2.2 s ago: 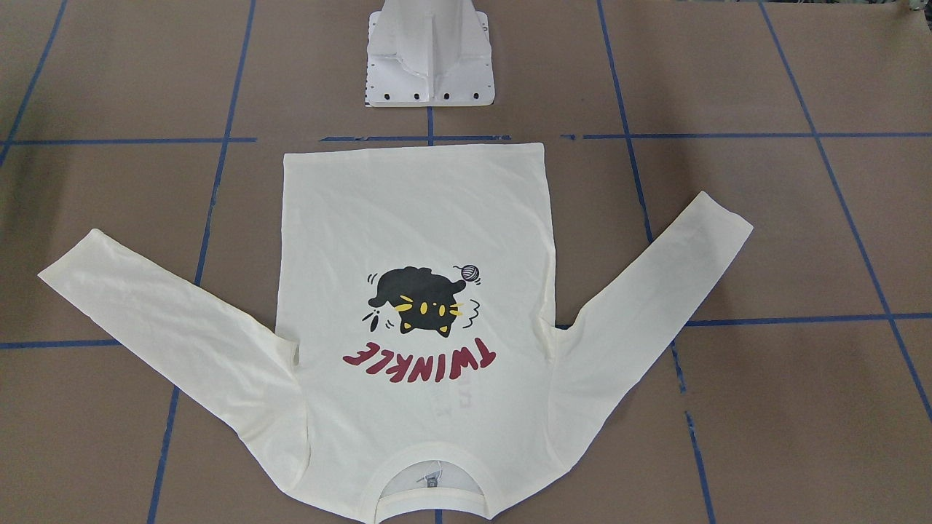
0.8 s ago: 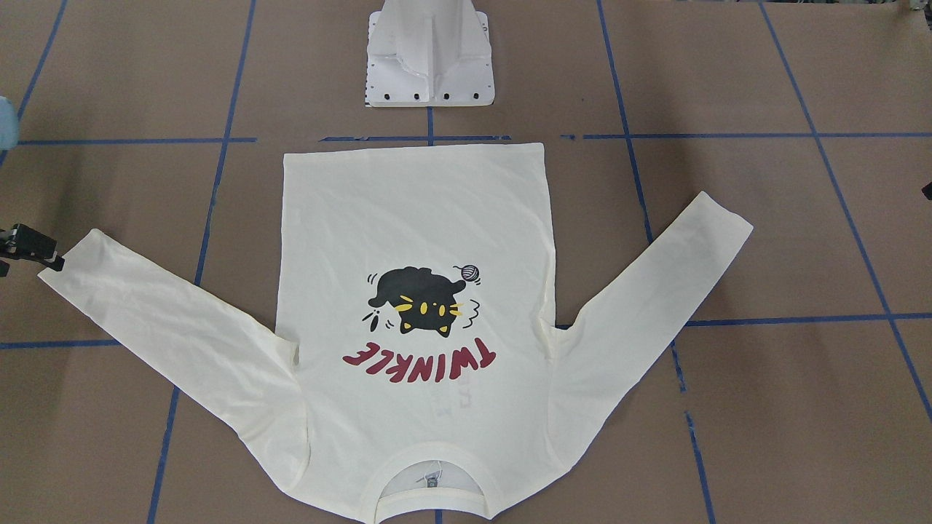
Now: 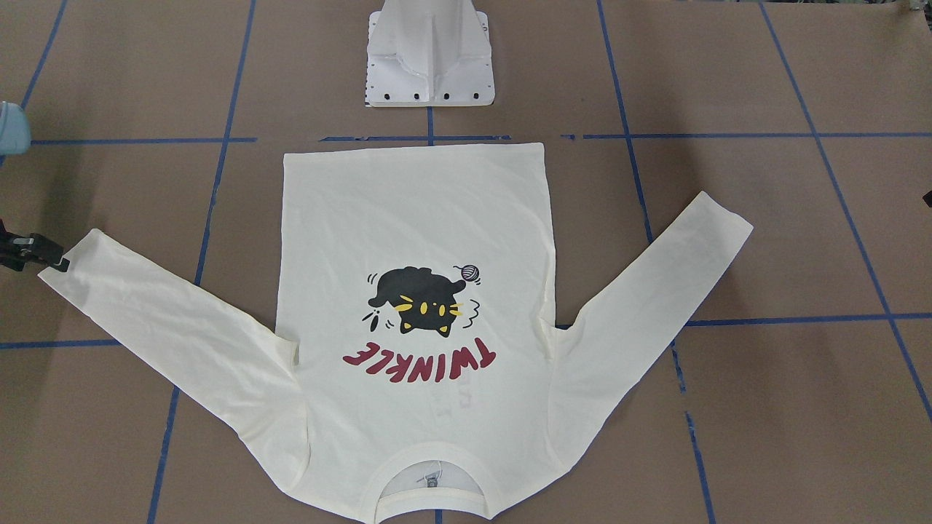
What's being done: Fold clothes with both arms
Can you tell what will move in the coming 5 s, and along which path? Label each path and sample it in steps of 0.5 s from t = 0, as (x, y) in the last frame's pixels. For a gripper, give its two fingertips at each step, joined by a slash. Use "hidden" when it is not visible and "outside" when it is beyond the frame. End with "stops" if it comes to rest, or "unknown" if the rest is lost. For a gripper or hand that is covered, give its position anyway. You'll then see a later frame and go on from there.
cream long-sleeve shirt with cat print: (414, 330) (414, 330) (420, 331) (428, 332) (436, 331) (444, 330) stops
robot's left gripper: outside/(928, 204) outside/(928, 204) outside/(928, 204) outside/(928, 204) outside/(927, 203) outside/(927, 203) outside/(926, 206) (904, 260)/(857, 245) (808, 268)/(769, 265) (767, 245)/(733, 244) (764, 230)/(733, 230)
robot's right gripper: (67, 268)/(25, 267) (55, 272)/(49, 271) (89, 281)/(88, 281) (245, 306)/(245, 306) (421, 334)/(420, 333) (535, 326)/(534, 326) (591, 316)/(562, 314) (552, 291)/(498, 286) (376, 264)/(329, 260) (323, 259)/(277, 254) (325, 258)/(278, 253)

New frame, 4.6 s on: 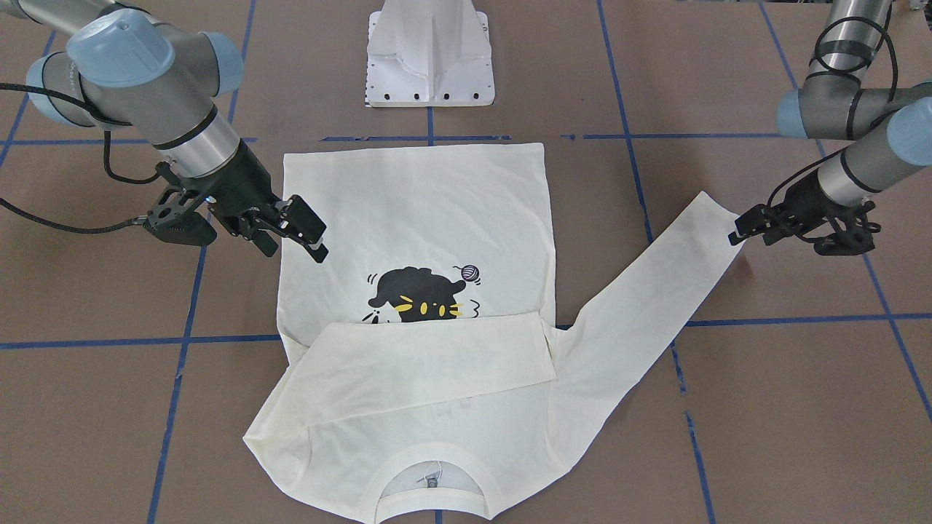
cream long-sleeve shirt with cat print: (444, 330) (444, 330) (444, 330) (443, 330) (442, 331) (433, 333) (425, 335) stops
robot's left gripper: (764, 242)/(731, 242) (764, 229)/(734, 229) (754, 224)/(728, 224) (738, 224)/(737, 224) (713, 213)/(712, 213) (615, 257)/(614, 257) (450, 317)/(450, 317) (303, 311)/(301, 311) (291, 305)/(254, 302) (399, 230)/(347, 220) (508, 205)/(467, 192)
robot's right gripper: (323, 259)/(277, 254) (325, 258)/(279, 253) (324, 258)/(278, 253) (323, 258)/(278, 253) (323, 258)/(277, 253) (293, 263)/(248, 256) (209, 269)/(164, 260) (136, 274)/(89, 264) (125, 275)/(78, 265) (219, 252)/(178, 241) (312, 195)/(277, 183)

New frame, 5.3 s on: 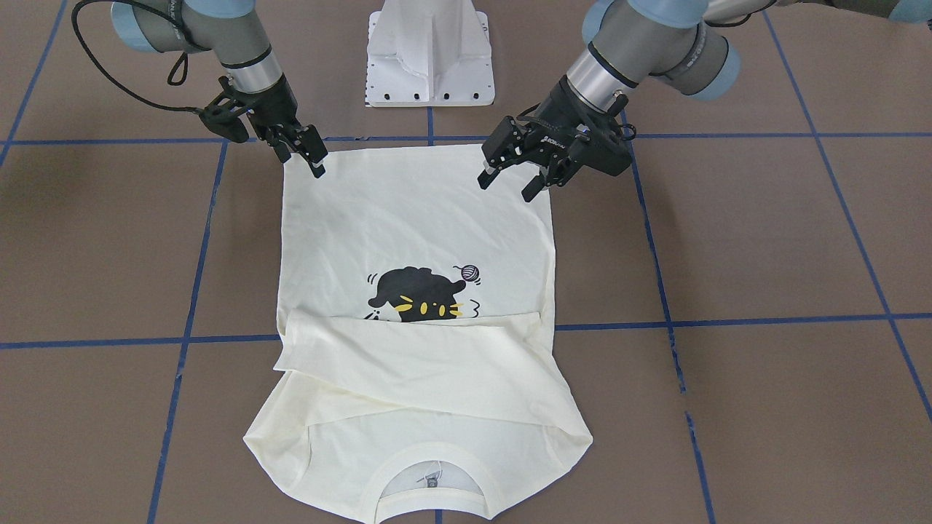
robot's left gripper: (522, 199)/(481, 186) (522, 197)/(483, 186) (523, 197)/(483, 186) (523, 196)/(483, 185) (523, 196)/(483, 185) (525, 197)/(486, 186) (527, 197)/(488, 186) (526, 194)/(487, 183) (525, 178)/(486, 174) (536, 136)/(495, 140) (552, 133)/(517, 142)
robot's right gripper: (320, 177)/(288, 163) (306, 164)/(279, 150) (304, 159)/(279, 146) (304, 159)/(278, 147) (303, 160)/(278, 148) (302, 160)/(282, 150) (299, 158)/(288, 153) (295, 155)/(295, 154) (298, 147)/(297, 147) stops

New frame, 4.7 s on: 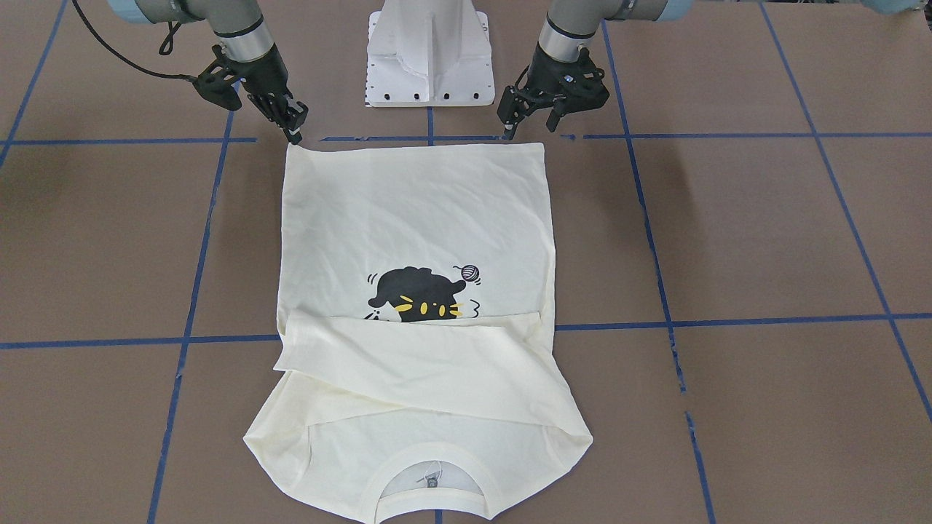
cream long-sleeve shirt with cat print: (418, 335) (418, 335) (418, 335) (418, 335) (418, 335) (418, 329) (418, 309) (418, 289) (417, 286) (417, 300) (417, 332)
robot's left gripper: (547, 132)/(509, 139) (553, 136)/(520, 146) (551, 142)/(526, 151) (548, 145)/(530, 151) (544, 147)/(534, 150) (538, 147)/(538, 147) (532, 131)/(532, 131) (545, 100)/(545, 100) (539, 81)/(539, 81) (523, 137)/(523, 137) (538, 226)/(537, 226)
robot's right gripper: (297, 144)/(297, 144) (296, 144)/(296, 144) (296, 144)/(296, 144) (297, 144)/(297, 144) (297, 144)/(297, 144) (297, 144)/(297, 144) (297, 140)/(297, 140) (298, 104)/(298, 104) (285, 82)/(285, 82) (277, 136)/(277, 136) (271, 246)/(271, 246)

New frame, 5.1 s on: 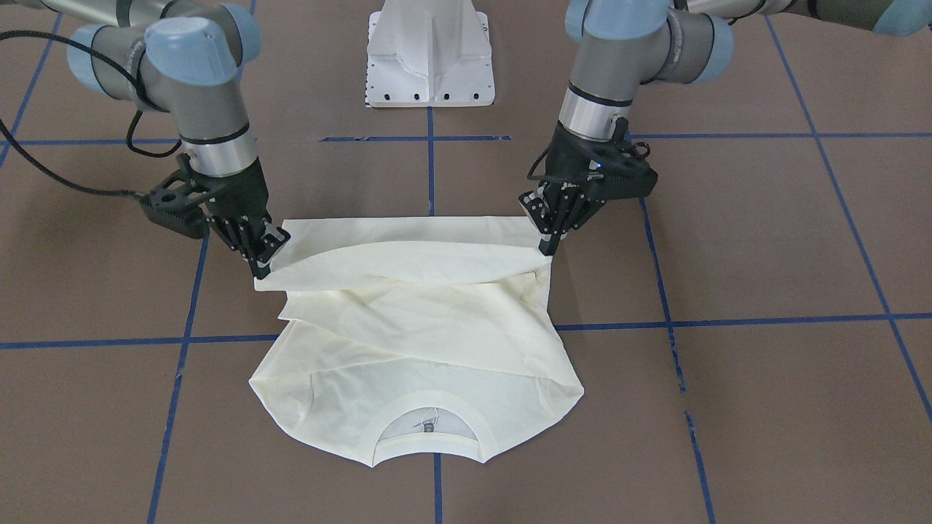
cream long-sleeve shirt with cat print: (417, 341) (417, 347) (416, 351) (414, 350) (414, 349) (414, 349) (414, 349) (414, 349) (405, 330) (388, 294) (376, 263)
robot's left gripper: (546, 254)/(545, 254) (573, 339)/(572, 339) (576, 381)/(575, 382) (576, 392)/(575, 393) (587, 395)/(575, 398) (568, 374)/(553, 376) (567, 366)/(552, 367) (568, 365)/(553, 366) (569, 363)/(555, 364) (567, 359)/(552, 360) (560, 344)/(538, 343)
robot's right gripper: (264, 275)/(263, 275) (234, 357)/(234, 356) (238, 386)/(238, 386) (246, 401)/(246, 400) (272, 394)/(256, 386) (300, 298)/(279, 288) (293, 275)/(267, 262) (296, 269)/(272, 256) (285, 260)/(283, 259) (286, 208)/(284, 207) (314, 99)/(313, 98)

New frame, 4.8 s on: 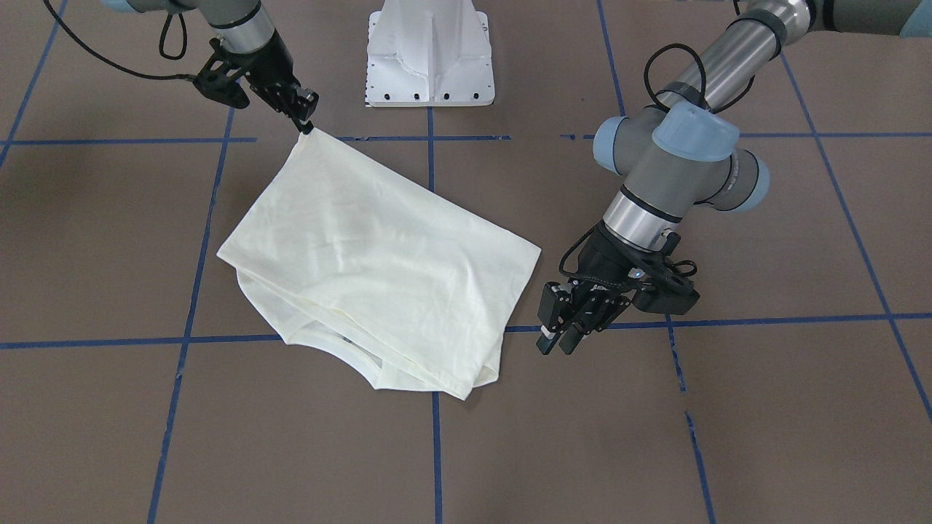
cream long-sleeve shirt with cat print: (377, 269) (373, 251) (369, 233) (364, 215) (364, 214) (365, 214) (390, 226) (408, 244) (422, 265) (437, 287) (438, 290)
robot's left gripper: (562, 351)/(542, 351) (560, 317)/(531, 314) (544, 257)/(514, 261) (520, 213)/(492, 225) (510, 201)/(487, 212) (511, 209)/(498, 216) (525, 231)/(525, 231) (546, 294)/(545, 294) (536, 389)/(534, 390) (561, 353)/(539, 359) (569, 334)/(546, 340)
robot's right gripper: (309, 135)/(307, 134) (324, 60)/(311, 57) (327, 89)/(290, 80) (311, 180)/(272, 166) (297, 216)/(256, 200) (296, 217)/(255, 202) (302, 217)/(260, 202) (313, 216)/(271, 201) (322, 213)/(281, 199) (349, 198)/(309, 185) (380, 186)/(345, 169)

